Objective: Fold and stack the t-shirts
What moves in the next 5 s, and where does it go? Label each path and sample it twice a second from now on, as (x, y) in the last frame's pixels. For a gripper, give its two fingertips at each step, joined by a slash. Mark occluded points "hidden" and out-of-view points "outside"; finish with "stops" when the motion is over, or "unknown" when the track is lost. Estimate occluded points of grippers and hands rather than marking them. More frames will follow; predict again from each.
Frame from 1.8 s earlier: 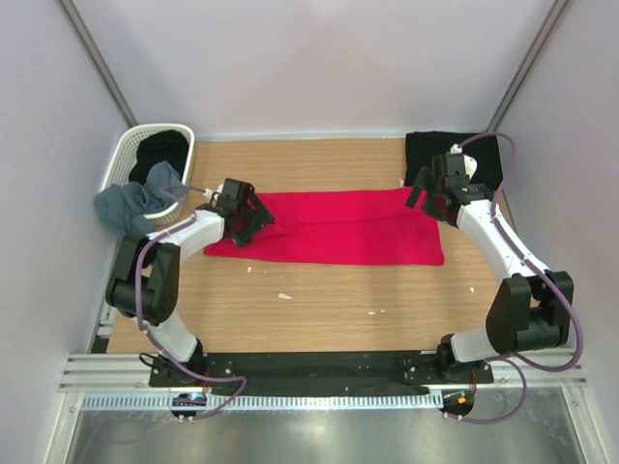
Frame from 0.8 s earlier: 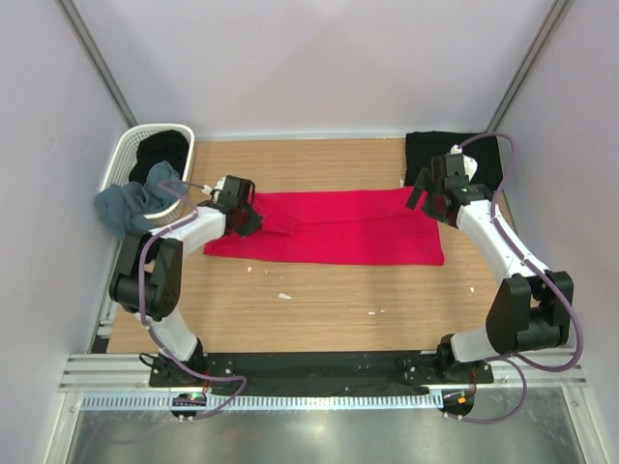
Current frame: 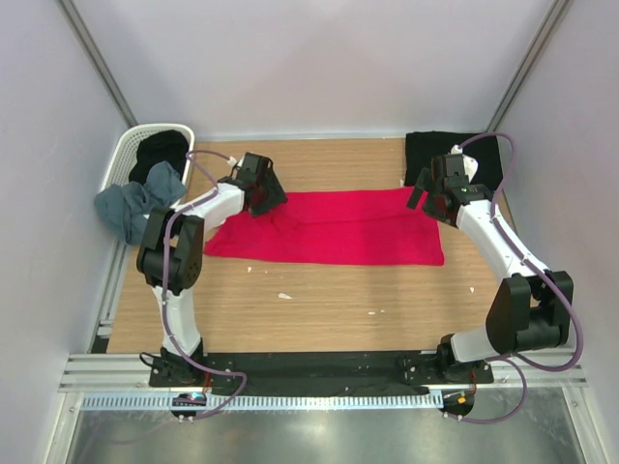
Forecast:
robot's left gripper: (267, 211)/(285, 201) (243, 216)/(267, 200) (232, 220)/(244, 212) (242, 221)/(249, 218) (255, 217)/(259, 215) (259, 210)/(264, 208) (271, 201)/(277, 197) (286, 190)/(297, 181) (278, 179)/(299, 164) (258, 194)/(279, 176) (261, 197)/(280, 179)
robot's right gripper: (415, 206)/(447, 219) (410, 209)/(441, 221) (393, 208)/(424, 218) (396, 202)/(428, 213) (398, 203)/(431, 213) (398, 202)/(431, 213) (398, 203)/(430, 213) (396, 205)/(428, 215) (388, 203)/(419, 213) (378, 208)/(407, 211) (376, 220)/(405, 224)

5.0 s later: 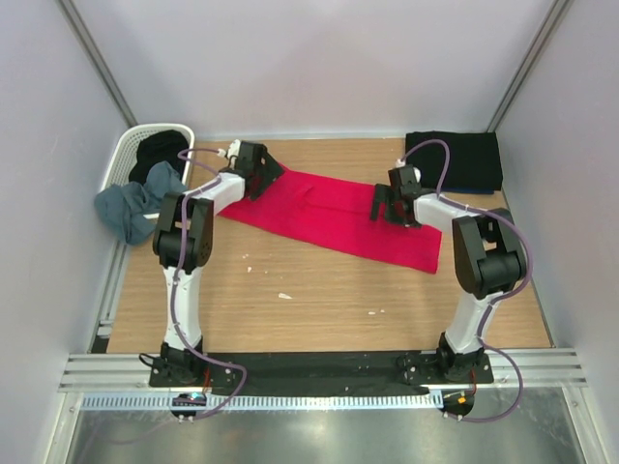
red t-shirt: (332, 217) (325, 214) (326, 233) (332, 239) stops
robot's left gripper: (262, 191)/(281, 173) (274, 168)/(294, 156) (287, 164)/(306, 153) (313, 168)/(332, 157) (320, 166)/(338, 153) (317, 163)/(338, 152) (282, 135)/(307, 124) (286, 240)/(300, 234) (286, 288)/(299, 280) (293, 314)/(307, 306) (301, 313)/(301, 313)
robot's right gripper: (374, 220)/(403, 224) (334, 238)/(363, 239) (326, 273)/(357, 272) (311, 287)/(343, 283) (311, 298)/(344, 297) (318, 236)/(352, 241) (357, 255)/(389, 258) (358, 265)/(378, 267) (357, 267)/(376, 269) (363, 269)/(382, 271) (366, 265)/(385, 268)

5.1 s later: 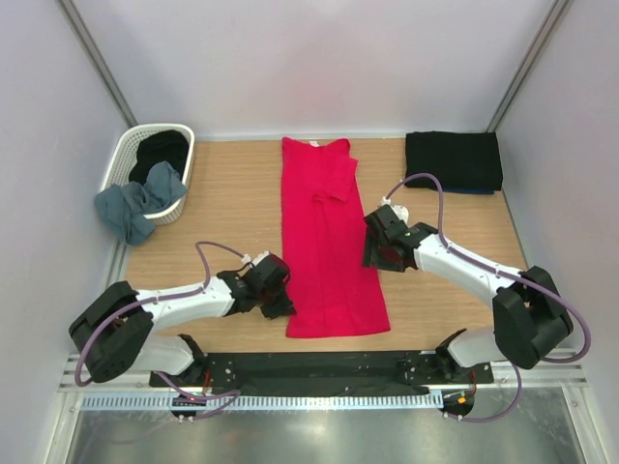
robot's left gripper: (293, 311)/(294, 311) (268, 315)/(283, 310) (283, 294)/(306, 285) (326, 321)/(346, 314) (341, 329)/(357, 322) (344, 328)/(352, 324) (343, 328)/(345, 327) (340, 325)/(340, 325) (329, 328)/(329, 328) (324, 327)/(324, 327) (318, 328)/(319, 328)
robot's right gripper: (366, 264)/(386, 267) (361, 267)/(383, 272) (372, 251)/(397, 262) (384, 243)/(410, 257) (388, 244)/(415, 258) (388, 247)/(416, 261) (388, 247)/(415, 261) (387, 250)/(415, 263) (385, 251)/(412, 264) stops

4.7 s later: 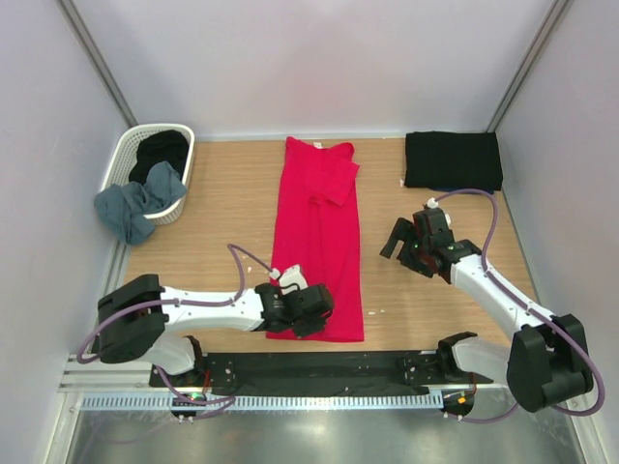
robot's left gripper: (322, 327)/(322, 327) (317, 329)/(317, 329) (310, 319)/(328, 312) (313, 238)/(321, 235) (313, 222)/(318, 221) (319, 211)/(326, 208) (319, 212)/(325, 209) (321, 207)/(321, 207) (317, 199)/(317, 199) (316, 191)/(316, 191) (308, 198)/(319, 196)
robot's right gripper: (383, 253)/(410, 266) (382, 253)/(409, 266) (380, 255)/(407, 268) (375, 247)/(402, 258) (372, 246)/(399, 257) (372, 245)/(399, 255) (371, 244)/(398, 255) (372, 244)/(399, 255) (372, 245)/(399, 256) (370, 246)/(397, 257) (368, 247)/(394, 258)

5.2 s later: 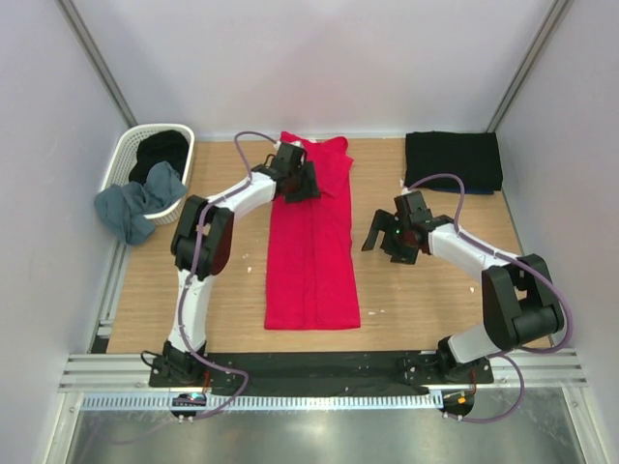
red t-shirt: (311, 236) (311, 236) (310, 237) (310, 237) (310, 237) (310, 238) (310, 225) (310, 211) (310, 205) stops
robot's left gripper: (304, 199)/(320, 195) (281, 236)/(301, 230) (257, 294)/(276, 285) (255, 322)/(271, 312) (257, 325)/(266, 319) (262, 324)/(262, 324) (268, 279)/(268, 279) (269, 240)/(269, 240) (268, 217)/(268, 217) (271, 209)/(271, 209) (271, 202)/(271, 202)
robot's right gripper: (363, 249)/(390, 259) (339, 284)/(359, 290) (338, 317)/(354, 324) (345, 322)/(357, 327) (351, 324)/(356, 326) (350, 327)/(350, 328) (347, 302)/(347, 302) (345, 253)/(345, 253) (348, 223)/(348, 223) (347, 221)/(347, 221) (347, 212)/(347, 212)

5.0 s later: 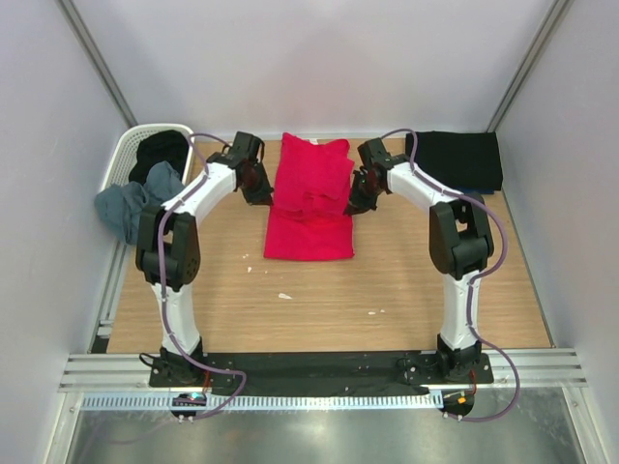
robot's left gripper: (272, 203)/(272, 203) (272, 202)/(272, 202) (273, 196)/(273, 196) (258, 186)/(283, 177) (284, 222)/(284, 222) (283, 243)/(283, 243) (278, 247)/(278, 247) (261, 225)/(283, 219) (248, 244)/(267, 234) (256, 255)/(270, 246) (262, 250)/(269, 245)
robot's right gripper: (347, 214)/(347, 214) (347, 208)/(347, 208) (346, 207)/(347, 207) (339, 186)/(361, 194) (345, 220)/(346, 221) (345, 242)/(345, 242) (348, 247)/(348, 247) (336, 224)/(359, 231) (342, 249)/(366, 261) (342, 246)/(361, 258) (339, 246)/(354, 256)

